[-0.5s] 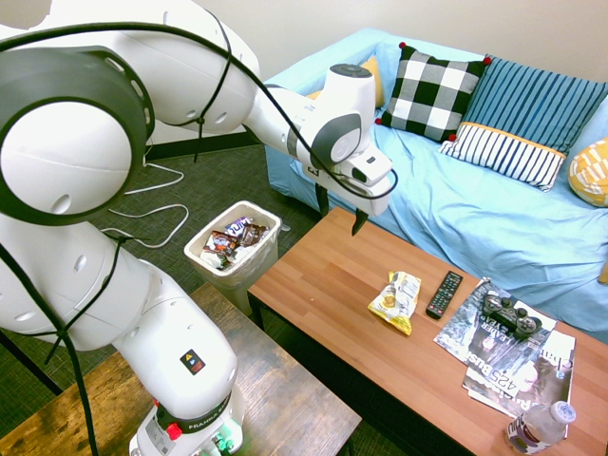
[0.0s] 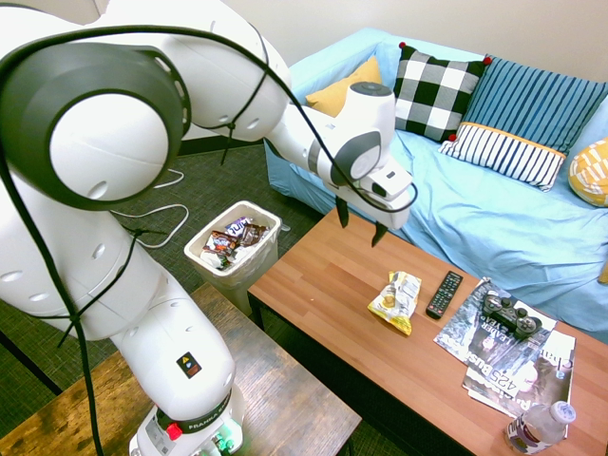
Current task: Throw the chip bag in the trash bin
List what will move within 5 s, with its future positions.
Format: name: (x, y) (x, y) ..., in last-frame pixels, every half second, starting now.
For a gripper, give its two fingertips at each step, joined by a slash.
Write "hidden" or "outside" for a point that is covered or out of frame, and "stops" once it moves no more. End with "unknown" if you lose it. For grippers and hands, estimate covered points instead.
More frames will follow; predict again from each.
yellow chip bag: (396, 301) (395, 301) (395, 301) (394, 302) (392, 301) (392, 295) (362, 250) (306, 201) (277, 190) (256, 188) (235, 186)
gripper: (373, 241)/(346, 223) (412, 276)/(386, 258) (416, 292)/(392, 274) (411, 304)/(389, 286) (408, 303)/(388, 285) (406, 295)/(394, 285) (379, 247)/(374, 243) (317, 192)/(317, 192) (261, 167)/(261, 167) (239, 178)/(239, 178) (238, 181)/(237, 181)

